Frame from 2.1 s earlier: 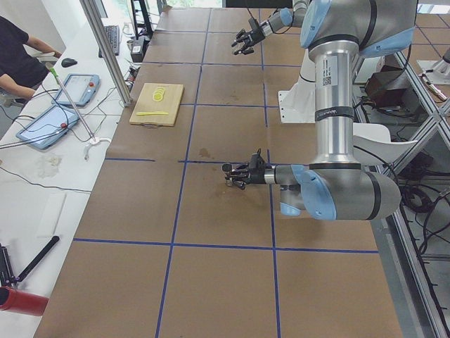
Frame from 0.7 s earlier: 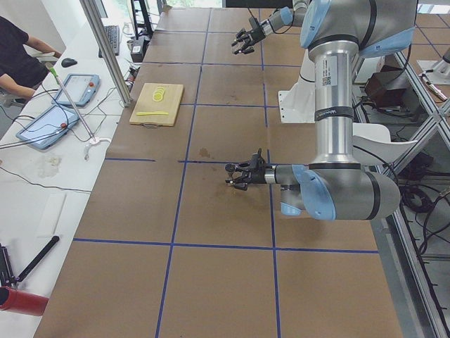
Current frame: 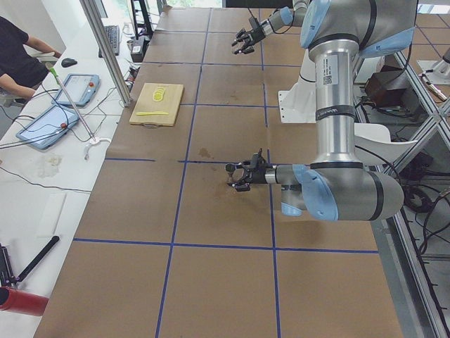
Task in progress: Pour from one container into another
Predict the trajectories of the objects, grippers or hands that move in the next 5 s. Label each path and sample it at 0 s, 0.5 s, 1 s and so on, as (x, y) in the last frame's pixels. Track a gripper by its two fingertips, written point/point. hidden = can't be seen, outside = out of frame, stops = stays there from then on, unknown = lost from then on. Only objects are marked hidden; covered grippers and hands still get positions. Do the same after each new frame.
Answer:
small clear glass: (235, 47) (235, 47) (235, 48) (235, 48) (235, 51) (234, 51) (234, 52) (235, 55) (236, 58) stops
robot's left gripper: (228, 183)/(234, 168) (235, 186)/(242, 170) (249, 199)/(257, 183) (249, 217)/(258, 199) (222, 238)/(234, 220) (210, 235)/(221, 215) (209, 226)/(218, 205) (212, 227)/(220, 205) stops
robot's right gripper: (233, 53)/(230, 46) (233, 53)/(230, 46) (233, 53)/(230, 46) (233, 54)/(230, 48) (232, 56)/(230, 50) (230, 53)/(229, 49) (230, 55)/(229, 51) (232, 59)/(231, 55) stops

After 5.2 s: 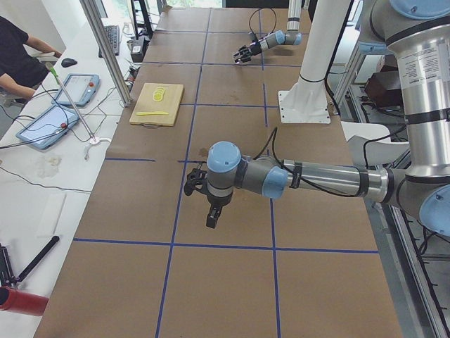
robot's left gripper: (213, 225)/(222, 203) (213, 225)/(222, 203) (215, 226)/(223, 204) (215, 227)/(224, 205) (215, 227)/(224, 205) (217, 232)/(224, 210) (218, 235)/(225, 213) (219, 238)/(226, 215) (221, 234)/(227, 211) (223, 226)/(231, 203) (225, 242)/(232, 217)
robot's right gripper: (233, 62)/(232, 58) (234, 63)/(232, 57) (236, 64)/(234, 58) (242, 60)/(238, 54) (250, 54)/(245, 49) (251, 45)/(246, 42) (240, 34)/(236, 30) (231, 22)/(227, 17) (227, 12)/(225, 7) (228, 2)/outside (232, 2)/outside

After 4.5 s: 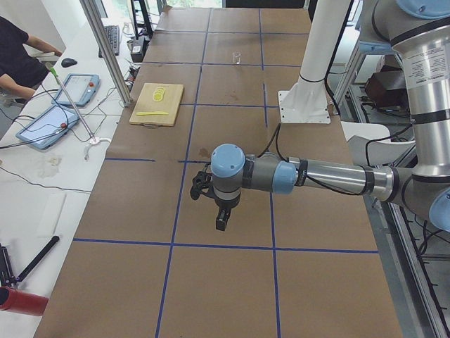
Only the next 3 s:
robot's left gripper: (223, 227)/(231, 204) (225, 242)/(232, 218) (206, 243)/(213, 218) (204, 243)/(212, 218) (202, 241)/(211, 216) (199, 241)/(208, 217) (200, 244)/(208, 220)

